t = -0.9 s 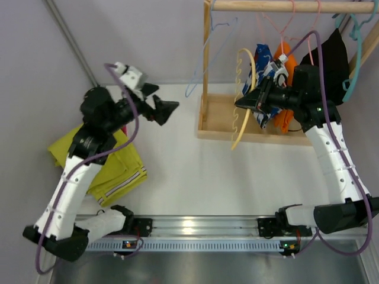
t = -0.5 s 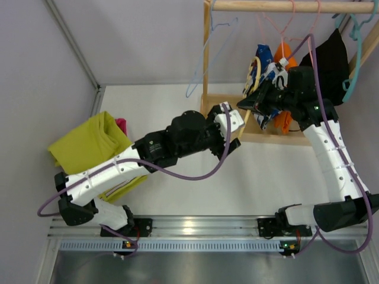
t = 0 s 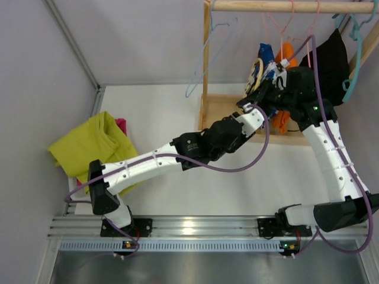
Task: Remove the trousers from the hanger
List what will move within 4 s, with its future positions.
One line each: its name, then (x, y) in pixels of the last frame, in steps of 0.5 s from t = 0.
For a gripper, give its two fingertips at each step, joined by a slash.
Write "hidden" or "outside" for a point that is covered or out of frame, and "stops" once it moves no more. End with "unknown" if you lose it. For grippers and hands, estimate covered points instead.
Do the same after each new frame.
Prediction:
yellow hanger: (253, 92) (262, 86) (237, 75) (219, 65) (227, 55) (228, 46) (227, 47) (222, 50) (226, 54)
robot's left gripper: (235, 127)/(241, 134) (231, 125)/(233, 127) (212, 122)/(214, 124) (205, 100)/(207, 100) (213, 91)/(216, 92) (211, 79)/(214, 80) (209, 84)/(222, 88) (193, 87)/(215, 97) (156, 87)/(177, 93)
robot's right gripper: (238, 104)/(238, 105) (233, 100)/(243, 110) (241, 93)/(253, 101) (243, 97)/(255, 98) (245, 101)/(256, 101) (245, 102)/(256, 102) (245, 103)/(256, 104) (245, 108)/(256, 110) (245, 109)/(258, 109)

